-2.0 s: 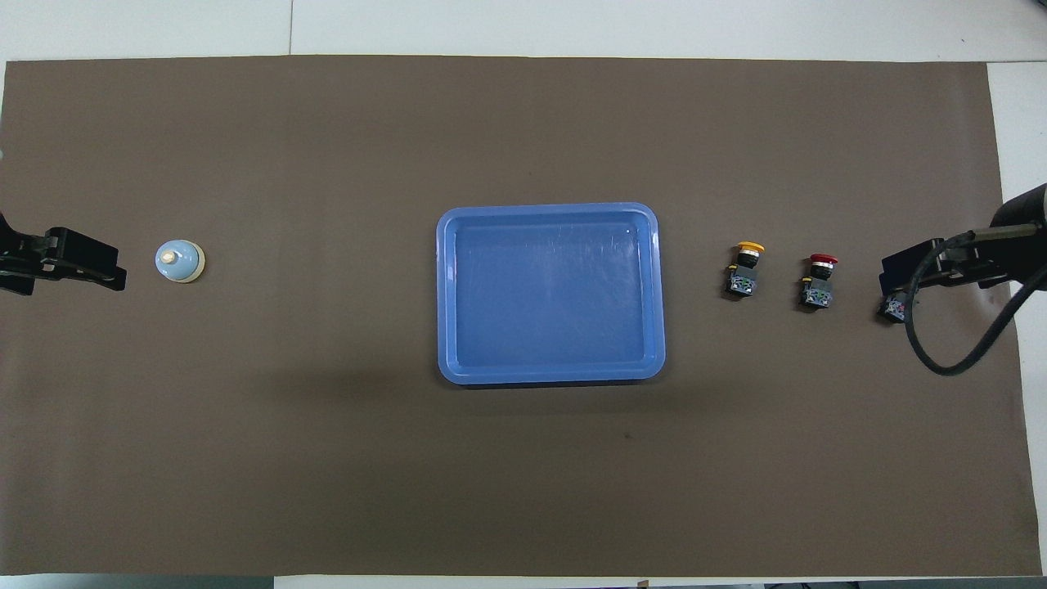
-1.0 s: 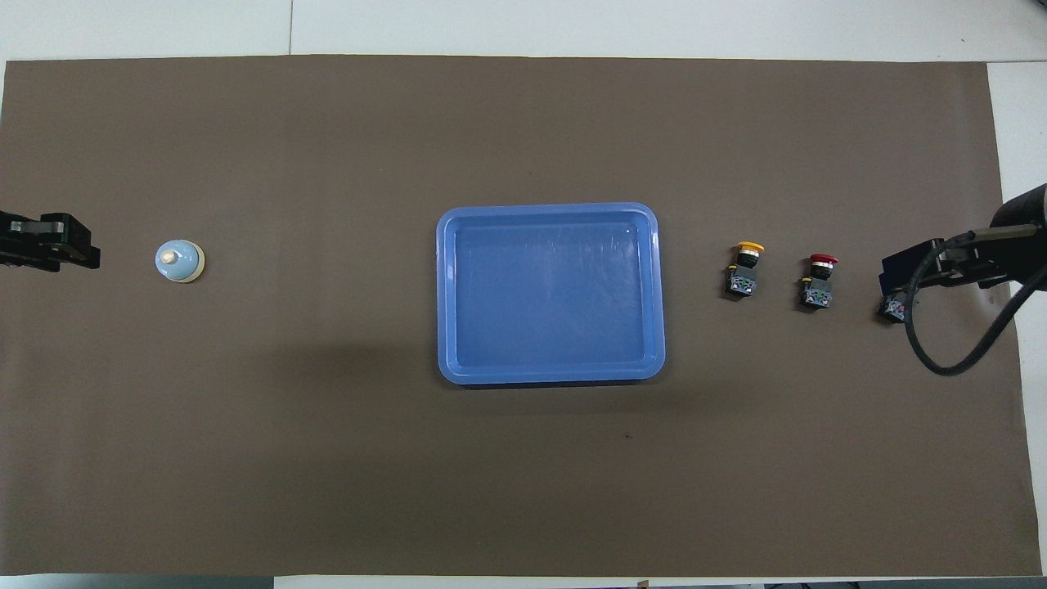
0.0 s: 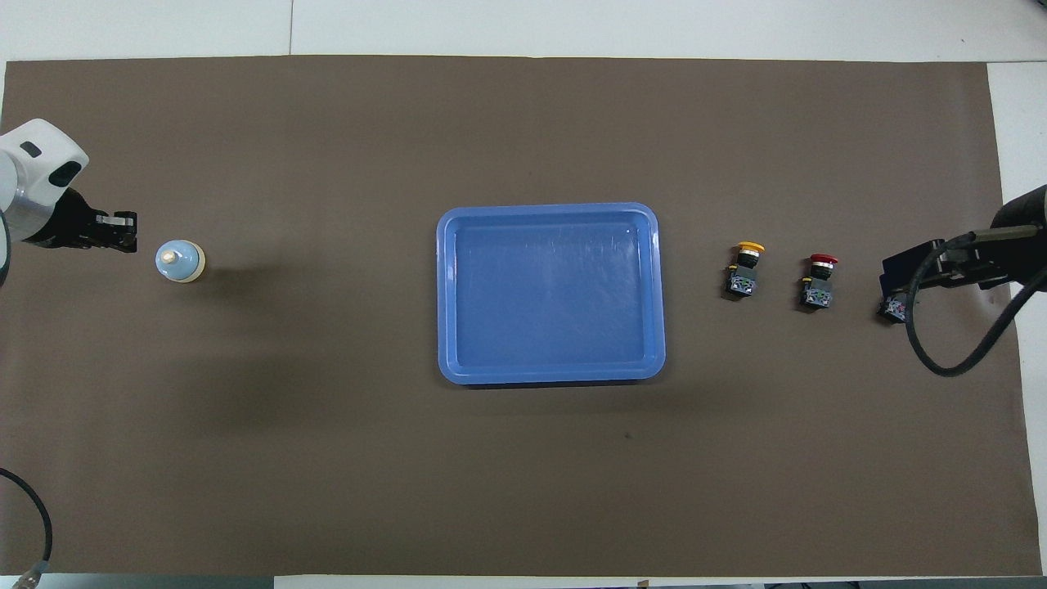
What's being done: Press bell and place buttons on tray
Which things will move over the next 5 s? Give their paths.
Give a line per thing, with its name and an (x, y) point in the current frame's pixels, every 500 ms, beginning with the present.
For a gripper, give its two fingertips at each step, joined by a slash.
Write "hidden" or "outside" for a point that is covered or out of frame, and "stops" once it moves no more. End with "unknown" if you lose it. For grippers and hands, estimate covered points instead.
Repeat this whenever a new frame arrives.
yellow-capped push button: (744, 270) (744, 270) (744, 270) (744, 270) (744, 270) (744, 270) (744, 270) (744, 270) (744, 270) (739, 274) (688, 260)
robot's left gripper: (130, 243)/(129, 243) (160, 248)/(159, 248) (142, 246)/(138, 247) (117, 280)/(53, 282) (95, 303)/(13, 307) (98, 304)/(17, 307) (105, 297)/(25, 300) (130, 292)/(49, 290) (127, 291)/(46, 290) stops
robot's right gripper: (979, 278)/(889, 285) (979, 278)/(889, 285) (979, 278)/(889, 285) (979, 283)/(889, 290) (973, 288)/(884, 296) (867, 297)/(793, 300) (810, 282)/(747, 282) (783, 289)/(726, 286) (772, 284)/(722, 280) (747, 287)/(723, 285) (708, 269)/(681, 268)

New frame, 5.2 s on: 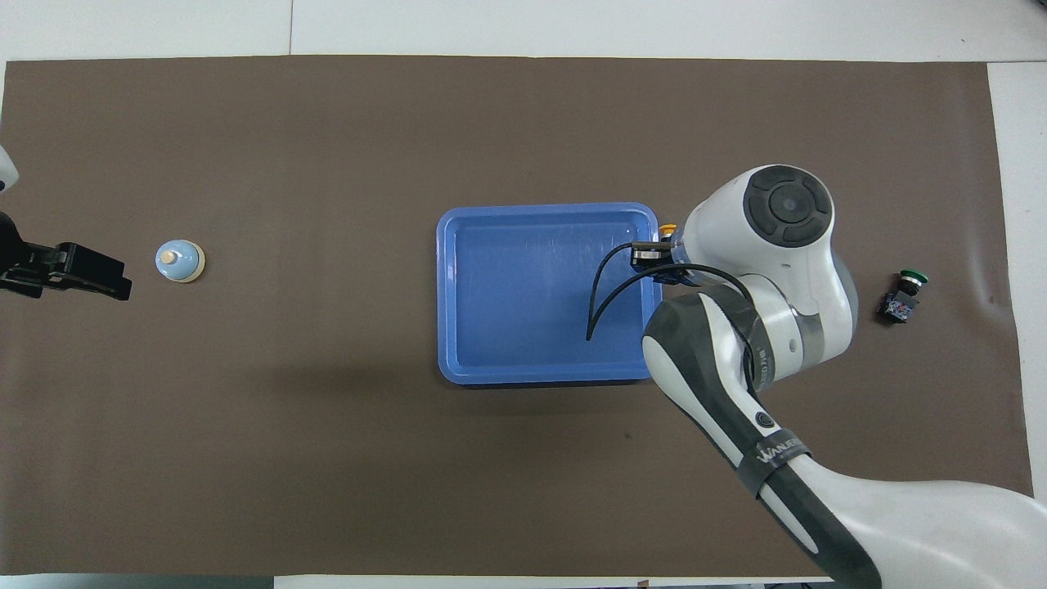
yellow-capped push button: (664, 254) (619, 261) hidden hidden (613, 268) (613, 268) (613, 268) (613, 268) (613, 268) hidden (613, 268)
red-capped push button: hidden (818, 281) (818, 281) (818, 281) (818, 281) (818, 281) (818, 281) (808, 276) (724, 238) (588, 281) (561, 296)
robot's right gripper: (678, 271)/(652, 269) (624, 277)/(600, 272) (621, 285)/(592, 278) (711, 268)/(650, 255) (845, 263)/(783, 254) (866, 288)/(809, 281) (845, 293)/(800, 288) (819, 291)/(794, 289) (718, 259)/(690, 257) (579, 307)/(553, 303) (572, 313)/(548, 308)

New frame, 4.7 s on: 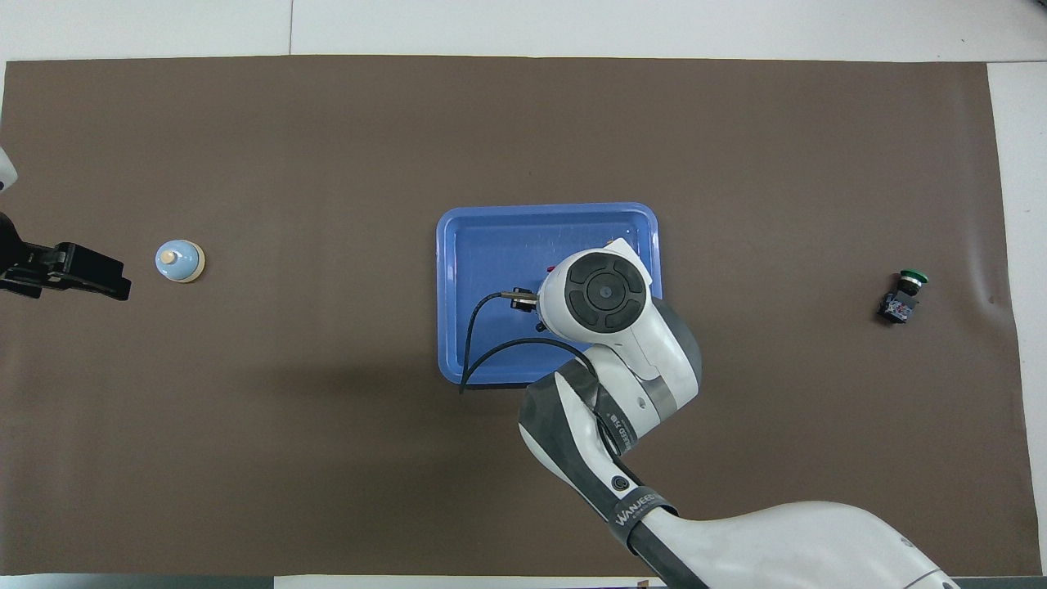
robot's right gripper: (567, 310)/(542, 306) (579, 315)/(544, 304) (708, 278)/(645, 260) (908, 265)/(842, 253) (946, 292)/(886, 272) (938, 307)/(881, 287) (916, 309)/(880, 296) (882, 282)/(856, 277) (749, 248)/(717, 245) (560, 298)/(531, 295) (519, 315)/(494, 312)

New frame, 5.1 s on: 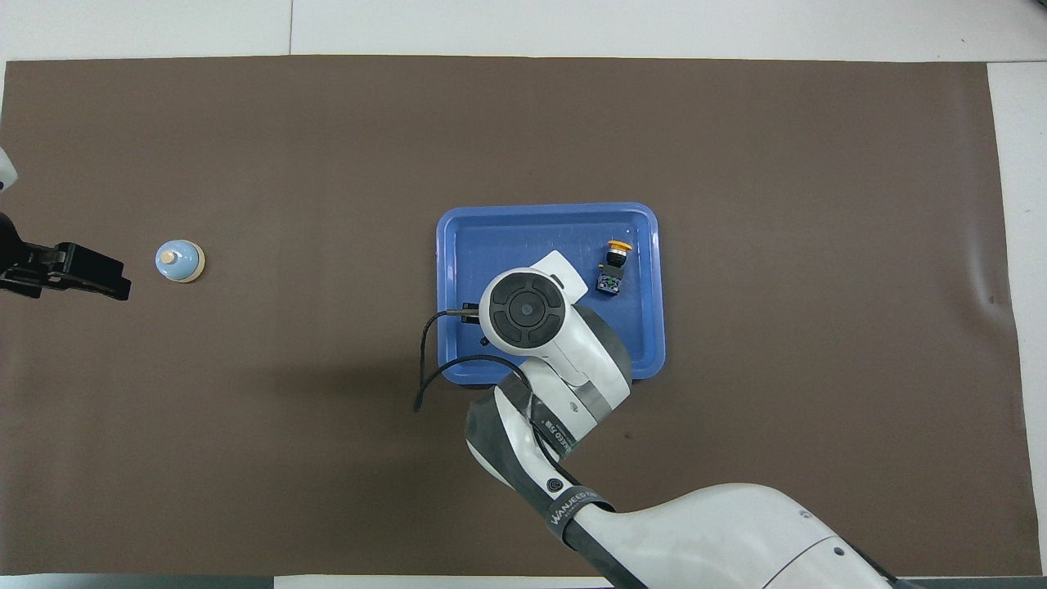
robot's left gripper: (120, 289)/(37, 288) (120, 289)/(37, 288) (120, 289)/(37, 288) (120, 289)/(37, 288) (120, 289)/(37, 288) (120, 289)/(37, 288) (120, 289)/(37, 288) (120, 289)/(37, 288) (120, 289)/(37, 288) (113, 277)/(49, 277) (89, 267)/(88, 267)
robot's right gripper: (521, 319)/(497, 316) (547, 316)/(500, 303) (717, 277)/(648, 263) (865, 291)/(786, 289) (904, 319)/(820, 321) (924, 315)/(840, 318) (957, 303)/(870, 307) (993, 305)/(900, 310) (986, 298)/(891, 306) (964, 285)/(874, 293) (968, 288)/(878, 295)

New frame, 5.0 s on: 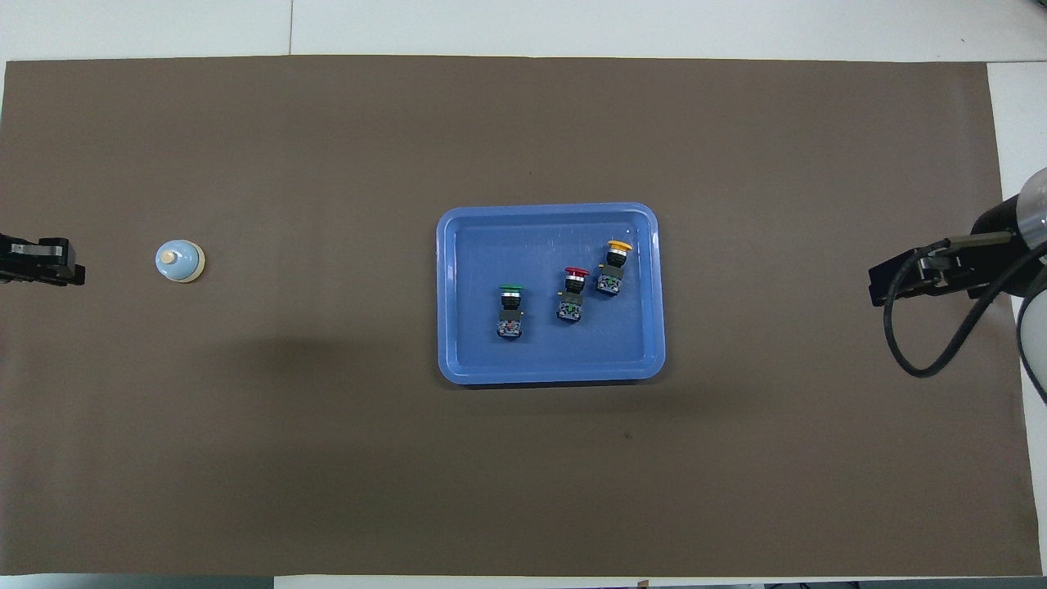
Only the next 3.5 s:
robot's left gripper: (88, 267)/(87, 268) (138, 247)/(138, 247) (162, 254)/(161, 254) (161, 260)/(160, 260) (143, 265)/(95, 268) (110, 307)/(29, 310) (119, 309)/(38, 311) (111, 302)/(28, 305)

